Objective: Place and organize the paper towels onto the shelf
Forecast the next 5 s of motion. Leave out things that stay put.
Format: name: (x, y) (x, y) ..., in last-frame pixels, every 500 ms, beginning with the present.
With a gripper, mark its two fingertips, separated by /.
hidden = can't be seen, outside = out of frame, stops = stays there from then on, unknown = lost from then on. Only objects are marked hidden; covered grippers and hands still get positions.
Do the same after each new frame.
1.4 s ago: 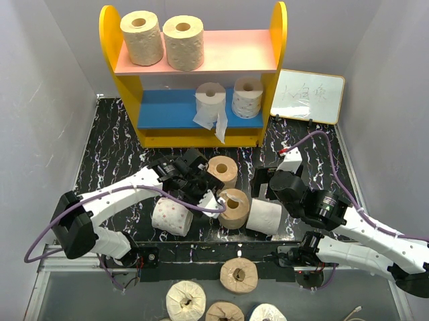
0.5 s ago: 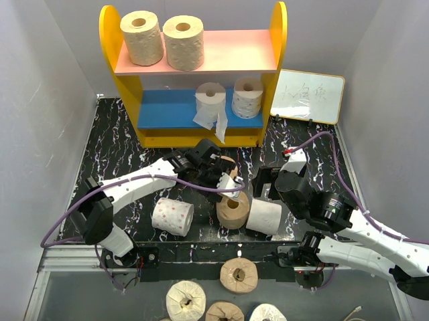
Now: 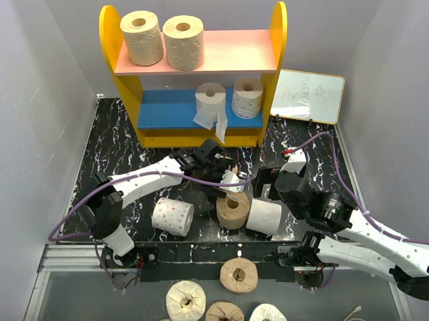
brown paper roll: (222, 173) (222, 173) (222, 173) (221, 174) (221, 174) (220, 174) (219, 173) (220, 151) (211, 106) (220, 78) (225, 63)
robot's left gripper: (223, 171)/(217, 189) (222, 175)/(218, 186) (220, 171)/(216, 185) (222, 168)/(218, 180) (220, 169)/(216, 181) (220, 172)/(216, 183) (218, 175)/(217, 178) (216, 167)/(215, 169) (202, 117)/(201, 120) (216, 87)/(215, 90) (217, 74)/(216, 77)

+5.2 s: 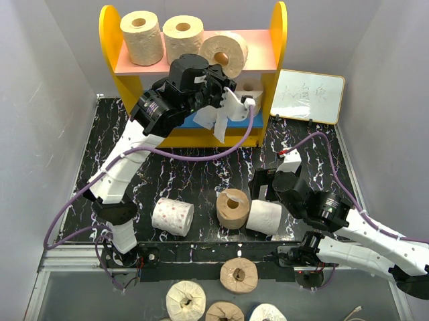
brown paper roll: (224, 54) (224, 53) (223, 52) (220, 53) (221, 53) (229, 48) (228, 43) stops
robot's left gripper: (218, 68)/(218, 71) (219, 60)/(218, 66) (219, 65)/(218, 71) (216, 66)/(215, 71) (217, 65)/(216, 74) (222, 48)/(220, 66) (233, 27)/(233, 52) (202, 49)/(216, 81) (161, 176)/(161, 205) (164, 191)/(170, 216) (147, 174)/(157, 183)
robot's right gripper: (249, 183)/(276, 180) (250, 182)/(276, 180) (250, 182)/(276, 180) (250, 182)/(276, 180) (250, 182)/(276, 180) (250, 182)/(276, 180) (250, 182)/(276, 180) (251, 182)/(277, 179) (244, 187)/(270, 183) (234, 182)/(257, 175) (193, 205)/(211, 194)

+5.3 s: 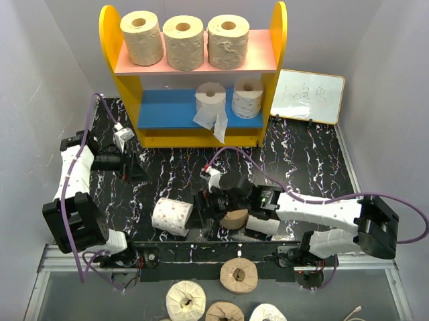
white paper roll with red dots: (172, 217) (172, 217) (172, 217) (172, 217) (171, 217) (166, 218) (171, 200) (186, 168) (191, 142) (185, 118) (185, 113)
robot's left gripper: (143, 171)/(152, 179) (147, 174)/(156, 179) (135, 167)/(150, 169) (120, 167)/(141, 169) (114, 171)/(137, 172) stops
robot's right gripper: (185, 225)/(200, 217) (173, 227)/(189, 226) (170, 224)/(187, 224) (172, 223)/(190, 221) (170, 219)/(186, 216) (174, 219)/(179, 218) (158, 201)/(162, 199) (194, 178)/(197, 173) (188, 155)/(188, 149) (183, 124)/(184, 119) (184, 119)/(184, 115)

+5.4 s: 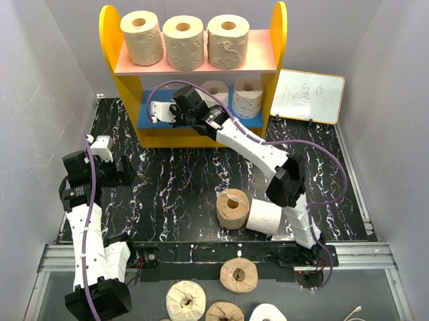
robot's left gripper: (113, 171)/(136, 172) (113, 172)/(136, 172) (113, 172)/(136, 172) (116, 172)/(139, 174) (140, 166)/(158, 176) (163, 168)/(173, 187) (154, 179)/(166, 198) (130, 176)/(152, 187) (124, 178)/(147, 187) (122, 182)/(145, 192) (123, 182)/(145, 192)
robot's right gripper: (189, 112)/(189, 107) (189, 109)/(191, 101) (182, 105)/(186, 85) (201, 115)/(233, 100) (260, 141)/(291, 145) (259, 171)/(288, 169) (226, 205)/(244, 188) (223, 220)/(235, 201) (223, 226)/(234, 208) (226, 222)/(236, 204) (226, 221)/(232, 208)

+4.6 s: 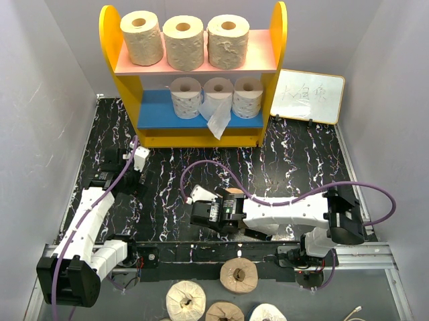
brown paper roll: (228, 42) (228, 42) (228, 42) (228, 42) (228, 42) (228, 42) (228, 42) (226, 39) (223, 36) stops
brown paper roll with torn flap: (233, 209) (233, 209) (230, 207) (226, 190) (235, 150) (253, 91) (260, 54) (253, 52) (250, 49) (254, 48) (262, 46)
robot's right gripper: (225, 222)/(236, 204) (226, 220)/(232, 209) (227, 218)/(230, 213) (219, 202)/(223, 197) (224, 165)/(226, 158) (249, 87)/(252, 80) (246, 74)/(249, 67) (249, 68)/(252, 62) (239, 67)/(242, 60) (251, 63)/(255, 57) (253, 62)/(257, 55)

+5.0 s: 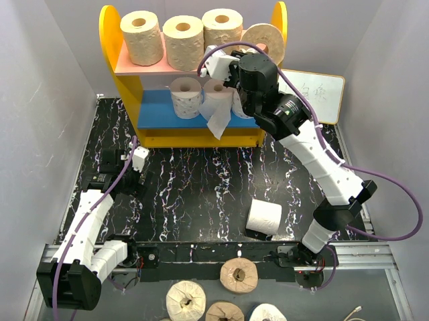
plain white paper roll: (264, 217) (264, 217) (264, 217) (264, 217) (264, 217) (264, 217) (264, 217) (264, 217) (264, 217) (264, 215) (263, 204)
robot's left gripper: (123, 182)/(145, 192) (123, 182)/(145, 192) (123, 182)/(145, 192) (123, 182)/(145, 192) (123, 182)/(145, 192) (128, 178)/(149, 189) (197, 170)/(207, 181) (234, 203)/(245, 207) (247, 215)/(258, 215) (253, 213)/(258, 214) (257, 212)/(258, 212)
robot's right gripper: (253, 62)/(256, 56) (253, 58)/(258, 49) (251, 55)/(257, 46) (252, 52)/(258, 42) (253, 49)/(271, 26) (222, 92)/(257, 77) (322, 138)/(349, 151) (300, 160)/(328, 171) (293, 160)/(323, 170) stops

